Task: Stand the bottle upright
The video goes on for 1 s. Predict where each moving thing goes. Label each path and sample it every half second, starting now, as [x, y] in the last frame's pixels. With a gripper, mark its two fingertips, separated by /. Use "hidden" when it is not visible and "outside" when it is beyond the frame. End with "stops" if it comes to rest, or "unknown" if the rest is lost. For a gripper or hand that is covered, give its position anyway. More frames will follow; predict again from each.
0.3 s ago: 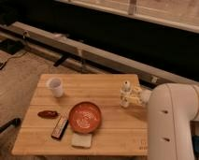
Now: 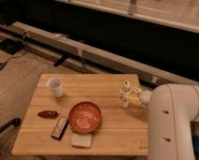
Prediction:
robot's right gripper: [122, 94]/[122, 96] [123, 91]/[119, 101] [125, 89]/[119, 104]

